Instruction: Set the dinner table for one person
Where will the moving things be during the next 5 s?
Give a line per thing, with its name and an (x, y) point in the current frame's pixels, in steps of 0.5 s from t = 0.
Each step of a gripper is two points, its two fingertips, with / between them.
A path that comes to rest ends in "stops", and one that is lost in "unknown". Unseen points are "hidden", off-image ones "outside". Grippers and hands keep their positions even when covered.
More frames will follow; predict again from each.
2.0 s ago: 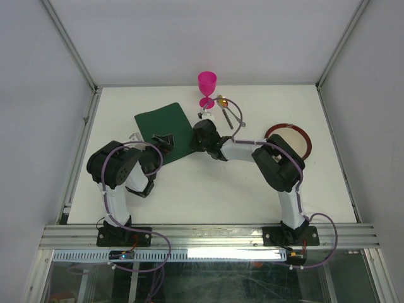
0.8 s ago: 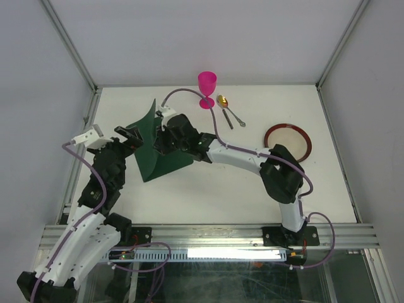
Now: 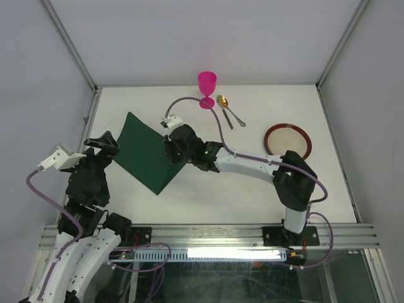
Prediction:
green placemat: (150, 153) (183, 136) (198, 145) (193, 148) (186, 148) (184, 148) (183, 151) (182, 156) stops
robot's left gripper: (90, 148)/(108, 131) (101, 150)/(117, 135) (102, 151)/(118, 135) (100, 152)/(115, 137) (93, 154)/(108, 138) (92, 155)/(108, 139) (92, 155)/(107, 139) (94, 152)/(110, 136) (122, 152)/(138, 139) (144, 151)/(157, 141) (171, 143)/(171, 143)
robot's right gripper: (165, 153)/(165, 153) (190, 140)/(190, 140) (188, 150)/(188, 150) (169, 160)/(169, 160) (154, 174)/(160, 167) (155, 172)/(168, 160) (147, 174)/(161, 160) (150, 159)/(168, 145) (171, 150)/(185, 141) (189, 139)/(192, 138) (185, 134)/(186, 133)

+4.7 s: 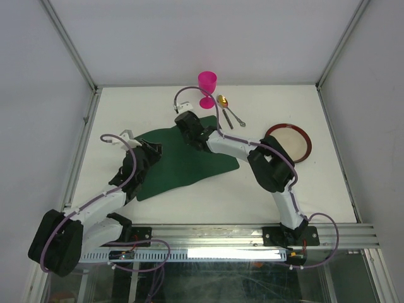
green placemat: (181, 158) (182, 158) (184, 155) (188, 150) (192, 148) (200, 146) (204, 145) (207, 145) (208, 145) stops
dark-handled fork: (225, 114) (225, 114) (226, 114) (231, 115) (234, 115) (239, 114) (241, 114) stops
robot's left gripper: (158, 145)/(160, 144) (176, 147)/(177, 147) (178, 149)/(178, 149) (184, 147)/(184, 147) (185, 146)/(186, 146) (190, 146)/(191, 146) (193, 146)/(193, 146) (195, 149)/(195, 149) (196, 151)/(196, 151) (197, 155)/(197, 154) (199, 156)/(200, 156)
robot's right gripper: (189, 135)/(190, 134) (188, 140)/(189, 140) (193, 139)/(194, 139) (203, 138)/(204, 138) (206, 138)/(207, 138) (214, 135)/(215, 135) (217, 135)/(218, 135) (221, 134)/(223, 134) stops

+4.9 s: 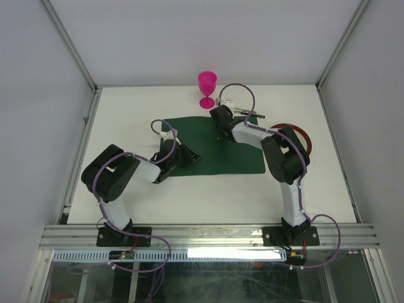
robot's left gripper: (199, 156)/(200, 156) (198, 157)/(198, 156) (194, 156)/(194, 156) (185, 156)/(186, 155) (180, 155)/(181, 154) (179, 153)/(179, 153) (178, 142)/(178, 142) (178, 143)/(178, 143) (179, 150)/(179, 149) (177, 150)/(177, 149) (175, 151)/(175, 151)
robot's right gripper: (224, 135)/(225, 135) (224, 135)/(225, 135) (224, 135)/(225, 135) (224, 135)/(225, 135) (223, 135)/(224, 135) (223, 136)/(224, 136) (225, 139)/(227, 139) (225, 133)/(228, 133) (236, 143)/(240, 143) (257, 165)/(261, 166) (266, 172)/(271, 173)

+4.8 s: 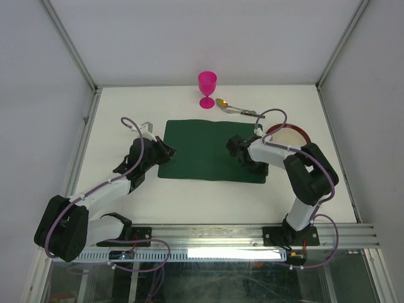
green placemat: (213, 151) (215, 151) (215, 151) (212, 149) (208, 147) (207, 146) (204, 145) stops
robot's left gripper: (175, 150)/(175, 150) (174, 151)/(174, 151) (173, 151)/(174, 151) (179, 159)/(179, 159) (185, 154)/(185, 154) (181, 152)/(182, 152) (180, 151)/(180, 150) (177, 145)/(177, 145) (174, 145)/(174, 145) (172, 147)/(173, 147) (172, 149)/(172, 149)
robot's right gripper: (264, 173)/(268, 173) (266, 172)/(270, 173) (265, 172)/(269, 173) (262, 170)/(266, 169) (257, 166)/(261, 165) (256, 165)/(260, 165) (256, 165)/(260, 164) (244, 148)/(250, 148) (222, 139)/(226, 139) (201, 137)/(203, 137) (202, 139)/(205, 139)

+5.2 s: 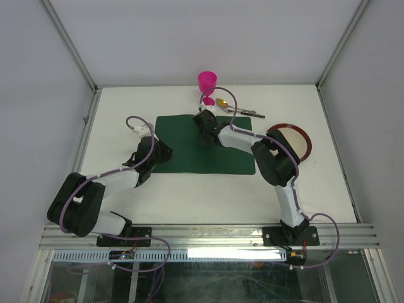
robot's left gripper: (172, 149)/(172, 149) (172, 149)/(172, 149) (173, 155)/(174, 155) (171, 161)/(172, 161) (170, 165)/(170, 165) (170, 152)/(171, 152) (172, 156)/(172, 156) (172, 159)/(172, 159) (176, 160)/(176, 160) stops

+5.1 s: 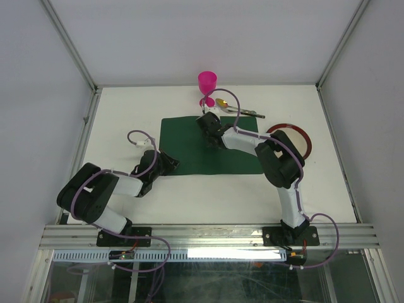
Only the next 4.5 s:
robot's left gripper: (178, 161)/(178, 161) (175, 158)/(175, 158) (168, 149)/(181, 143) (175, 139)/(190, 135) (181, 143)/(196, 140) (187, 142)/(201, 140) (193, 144)/(205, 142) stops
robot's right gripper: (212, 142)/(214, 141) (213, 142)/(216, 142) (213, 132)/(223, 130) (248, 109)/(263, 111) (295, 129)/(309, 137) (306, 144)/(317, 154) (302, 158)/(310, 170) (298, 157)/(303, 169) (296, 154)/(301, 165) (295, 154)/(300, 164)

